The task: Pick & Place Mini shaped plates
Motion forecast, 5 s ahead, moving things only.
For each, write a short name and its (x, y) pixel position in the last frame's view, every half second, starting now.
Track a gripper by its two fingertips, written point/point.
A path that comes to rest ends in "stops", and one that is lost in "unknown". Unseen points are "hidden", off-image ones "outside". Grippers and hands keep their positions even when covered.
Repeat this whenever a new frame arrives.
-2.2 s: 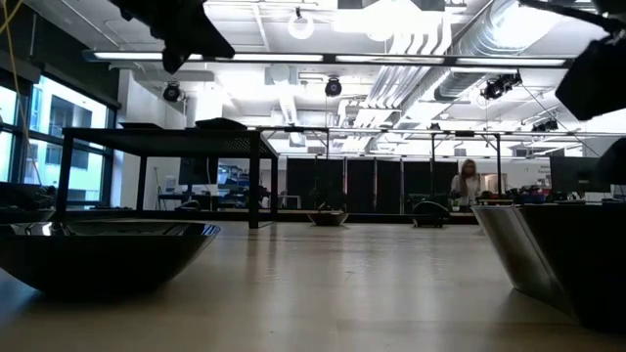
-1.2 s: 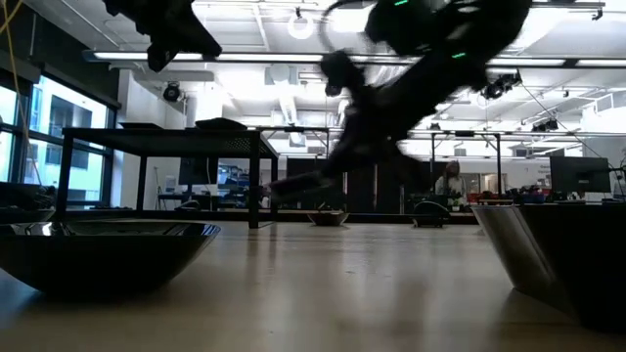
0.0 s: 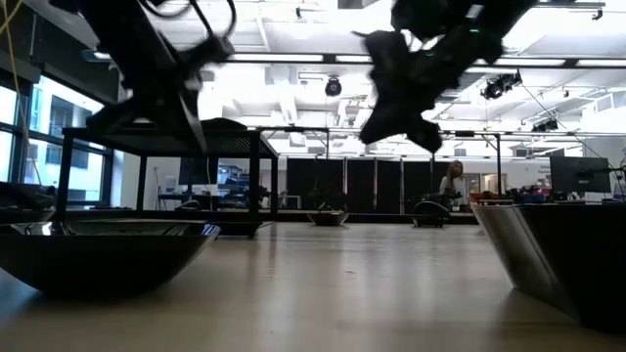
small black square plate: (230, 228) (230, 228) (227, 228) (209, 194) (168, 83) (159, 99) (151, 115) (147, 123) (146, 123) (146, 123) (151, 124)
robot's left gripper: (202, 156)/(202, 156) (193, 215)/(209, 209) (204, 225)/(208, 223) (202, 177)/(202, 177) (155, 71)/(155, 71) (140, 88)/(140, 88) (138, 103)/(138, 103) (135, 115)/(135, 115) (132, 117)/(141, 112) (130, 117)/(131, 117) (124, 121)/(133, 117)
robot's right gripper: (360, 140)/(361, 142) (406, 111)/(407, 112) (408, 108)/(408, 108) (408, 109)/(408, 109) (406, 107)/(407, 107) (400, 97)/(401, 97) stops

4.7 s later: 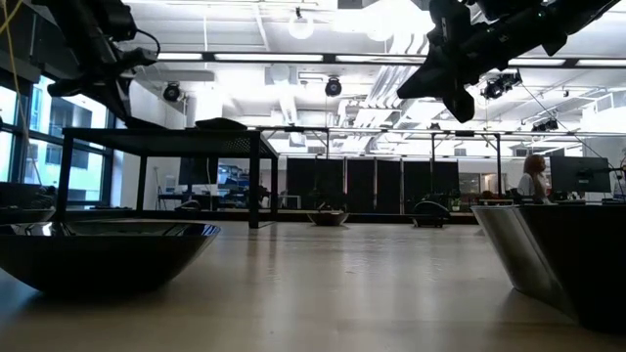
small black square plate: (146, 123) (155, 124) (161, 119) (167, 114) (168, 117) (162, 123) (159, 124) (154, 124) stops
small black square plate: (146, 127) (155, 127) (155, 127) (155, 127) (156, 127) (158, 127) (159, 127) (154, 127) stops
robot's left gripper: (126, 119)/(129, 118) (131, 121)/(139, 117) (135, 122)/(143, 118) (143, 122)/(144, 122) (155, 113)/(155, 113) (150, 119)/(156, 116) (162, 124)/(163, 124) (149, 132)/(150, 132) (138, 113)/(138, 113) (204, 64)/(204, 64) (223, 36)/(223, 36)
robot's right gripper: (397, 94)/(397, 95) (397, 94)/(397, 95) (397, 95)/(397, 95) (397, 95)/(397, 96) (397, 95)/(397, 96) (397, 95)/(397, 96) (397, 95)/(397, 96) (397, 95)/(397, 96) (397, 95)/(397, 96) (434, 115)/(434, 116) (482, 167)/(493, 171)

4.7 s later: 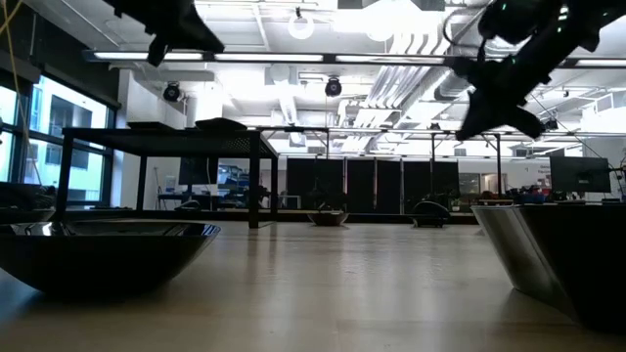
black angular mini dish: hidden hidden hidden hidden hidden (458, 176) (351, 154) (285, 184) (219, 214) (205, 220) (204, 220)
robot's left gripper: (224, 50)/(224, 50) (218, 33)/(218, 33) (200, 33)/(200, 33) (200, 35)/(200, 35) (199, 35)/(199, 35) (199, 35)/(199, 35) (198, 34)/(198, 34) (188, 49)/(188, 49) (187, 89)/(187, 89) (185, 154)/(185, 154) (180, 206)/(187, 203)
robot's right gripper: (457, 140)/(458, 141) (504, 181)/(525, 185) (525, 191)/(549, 193) (516, 215)/(533, 216) (520, 218)/(522, 218) (478, 157)/(478, 158) (370, 156)/(371, 156) (255, 205)/(255, 205) (248, 152)/(257, 160) (318, 125)/(319, 127) (367, 101)/(367, 102)

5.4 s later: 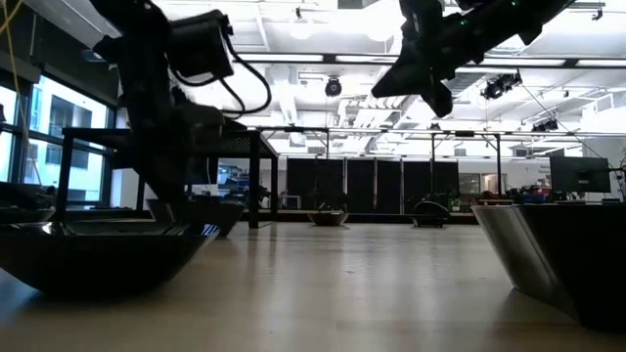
black angular mini dish: (197, 218) (212, 74) (211, 91) (210, 108) (210, 122) (211, 126) stops
robot's left gripper: (176, 211)/(177, 211) (198, 77)/(198, 77) (200, 76)/(200, 76) (200, 105)/(200, 105) (201, 119)/(201, 119) (200, 121)/(201, 120) (203, 95)/(203, 95) (242, 31)/(242, 31) (215, 30)/(215, 30) (216, 32)/(216, 32) (215, 38)/(215, 38)
robot's right gripper: (372, 93)/(372, 94) (372, 94)/(372, 94) (370, 89)/(370, 90) (370, 89)/(370, 89) (370, 89)/(370, 89) (370, 89)/(370, 89) (371, 87)/(371, 87) (377, 90)/(377, 90) (365, 153)/(367, 154) (346, 204)/(356, 211) (346, 214)/(346, 214)

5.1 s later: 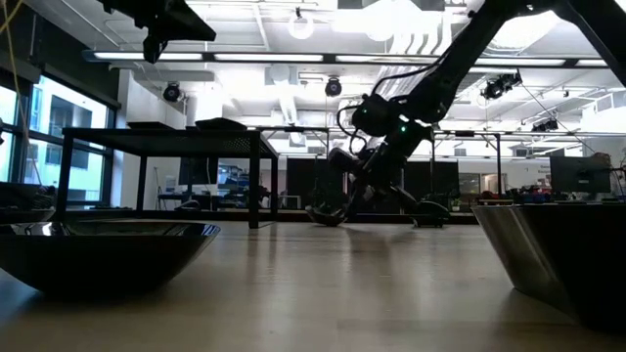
glossy round mini dish: (327, 217) (340, 161) (295, 191) (265, 214) (253, 224) (253, 224) (254, 224) (254, 225) (254, 225) (271, 140) (249, 89)
robot's left gripper: (215, 38)/(215, 38) (215, 38)/(215, 38) (215, 37)/(215, 37) (206, 54)/(206, 54) (200, 77)/(200, 77) (202, 163)/(206, 160) (213, 215)/(229, 209) (219, 220)/(221, 219) (216, 222)/(227, 218) (236, 181)/(236, 181) (219, 73)/(219, 73)
robot's right gripper: (345, 212)/(346, 213) (362, 159)/(362, 159) (325, 190)/(325, 190) (287, 209)/(292, 213) (310, 150)/(314, 153) (376, 137)/(377, 138) (397, 121)/(397, 121) stops

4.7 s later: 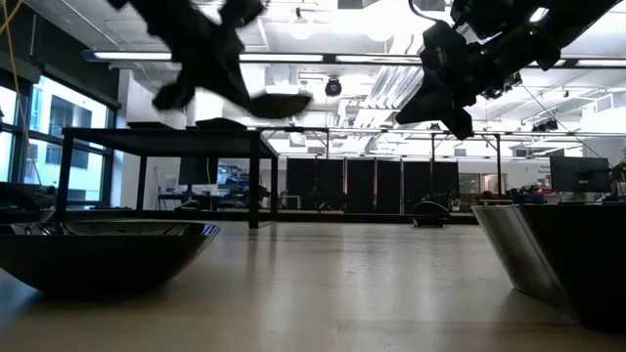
glossy round mini dish: (278, 106) (230, 78) (220, 111) (220, 121) stops
robot's left gripper: (251, 113)/(251, 113) (209, 79)/(209, 79) (200, 109)/(200, 109) (200, 111)/(203, 109) (192, 113)/(195, 111) (214, 73)/(214, 73) (229, 36)/(229, 36) outside outside outside outside
robot's right gripper: (396, 120)/(396, 120) (395, 118)/(395, 118) (395, 117)/(395, 117) (395, 117)/(395, 117) (395, 117)/(395, 117) (403, 94)/(403, 94) (436, 74)/(436, 74) (461, 64)/(461, 64) (444, 66)/(444, 67) (441, 68)/(441, 69) (437, 72)/(437, 72)

